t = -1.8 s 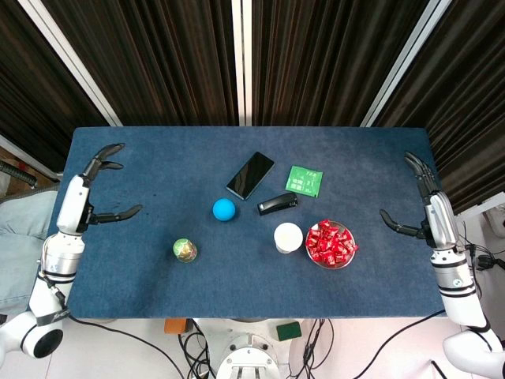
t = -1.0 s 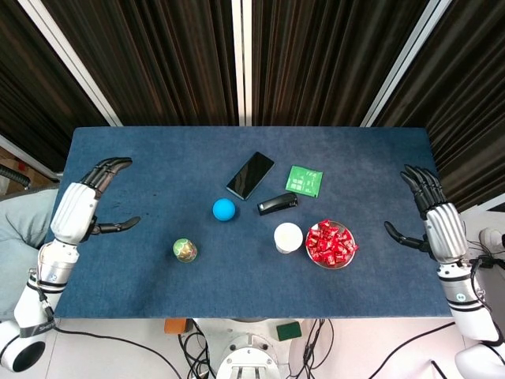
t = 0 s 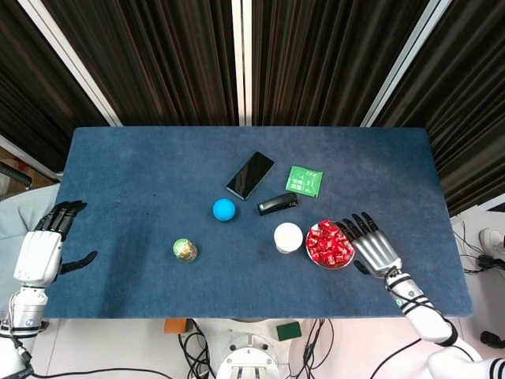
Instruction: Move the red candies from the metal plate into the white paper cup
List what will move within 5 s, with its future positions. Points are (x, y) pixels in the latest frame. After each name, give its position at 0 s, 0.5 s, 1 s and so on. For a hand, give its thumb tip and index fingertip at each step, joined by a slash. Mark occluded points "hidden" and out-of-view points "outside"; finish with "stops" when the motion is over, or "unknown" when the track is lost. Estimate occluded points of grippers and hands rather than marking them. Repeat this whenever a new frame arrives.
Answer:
red wrapped candy: (340, 249) hidden hidden hidden hidden hidden hidden (298, 235) (291, 236) (287, 240) (286, 242)
red wrapped candy: (350, 247) hidden hidden hidden hidden hidden (357, 273) hidden (362, 271) stops
left robot hand: (97, 253)/(87, 205) (96, 253)/(87, 205) (95, 253)/(86, 205) (95, 253)/(86, 205) (95, 253)/(85, 205) (95, 253)/(84, 205) (94, 253)/(84, 205) (91, 252)/(81, 205) (88, 253)/(77, 206) stops
right robot hand: (354, 261)/(336, 223) (340, 264)/(324, 235) (335, 261)/(323, 238) (335, 257)/(324, 238) (335, 255)/(327, 238) (335, 251)/(328, 236) (330, 242)/(322, 225) (306, 238)/(297, 223) (293, 239)/(284, 225) (290, 240)/(280, 226) (292, 240)/(280, 225)

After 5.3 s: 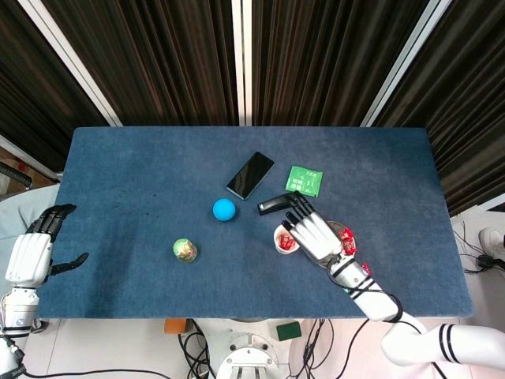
red wrapped candy: (362, 271) (357, 273) (357, 273) (357, 273) (356, 273) (356, 272) (336, 259) (291, 238) (285, 240) stops
right robot hand: (295, 240)/(282, 222) (353, 262)/(342, 236) (363, 280)/(353, 257) (362, 279)/(351, 262) (359, 277)/(350, 263) (358, 276)/(350, 263) (339, 264)/(330, 248) (295, 242)/(284, 226) (291, 242)/(277, 224) (311, 243)/(295, 222) (342, 250)/(329, 227)

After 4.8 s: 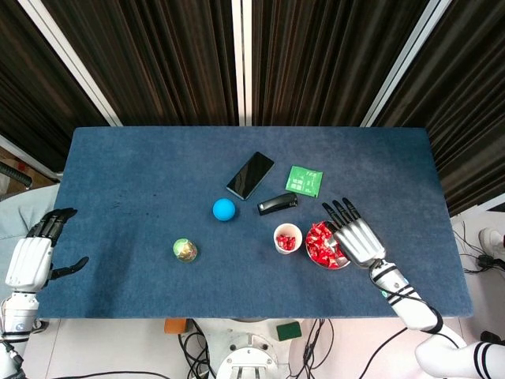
red wrapped candy: (341, 250) (341, 250) (340, 251) (339, 252) (339, 254) (339, 253) hidden (294, 235) (287, 238) stops
right robot hand: (339, 246)/(325, 223) (346, 256)/(335, 235) (344, 258)/(331, 239) (342, 258)/(329, 242) (340, 257)/(329, 243) (340, 256)/(329, 242) (330, 242)/(320, 223) (297, 237)/(285, 219) (292, 238)/(275, 218) (318, 241)/(302, 219) (342, 253)/(327, 231)

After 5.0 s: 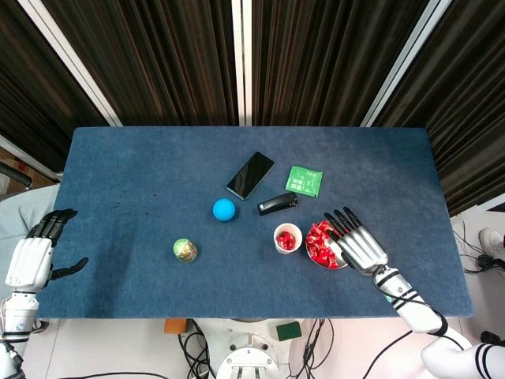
red wrapped candy: (313, 242) (313, 242) (313, 242) (315, 244) (317, 247) (321, 249) (323, 249) (325, 249) (333, 246) hidden (294, 232)
right robot hand: (342, 253)/(327, 231) (331, 258)/(316, 236) (329, 257)/(315, 238) (329, 257)/(316, 239) (328, 256)/(317, 240) (328, 255)/(318, 241) (329, 255)/(319, 241) (330, 255)/(320, 240) (336, 251)/(327, 234) (333, 238)/(325, 219) (308, 236)/(299, 218)

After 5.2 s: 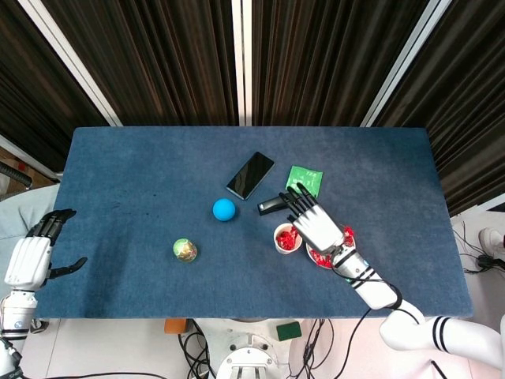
red wrapped candy: hidden hidden (333, 237) (333, 237) (333, 237) hidden hidden hidden hidden (315, 232) (286, 235)
right robot hand: (298, 235)/(288, 217) (297, 235)/(281, 213) (340, 238)/(327, 216) (342, 248)/(332, 229) (338, 247)/(328, 232) (333, 246)/(324, 233) (332, 246)/(323, 234) (333, 244)/(324, 233) (334, 242)/(326, 230) (317, 235)/(309, 220) (292, 238)/(283, 226)

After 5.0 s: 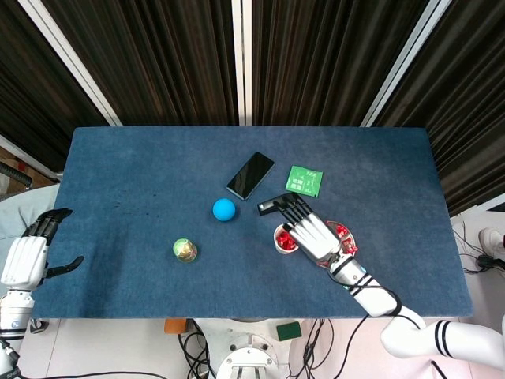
red wrapped candy: (340, 232) hidden hidden (340, 232) (340, 232) hidden hidden hidden (313, 227) (304, 230) (288, 235)
right robot hand: (292, 238)/(283, 226) (300, 233)/(285, 213) (328, 232)/(315, 212) (342, 234)/(332, 217) (339, 235)/(331, 220) (338, 234)/(330, 221) (338, 235)/(331, 223) (337, 233)/(330, 221) (323, 229)/(316, 214) (306, 231)/(297, 215) (292, 236)/(280, 220)

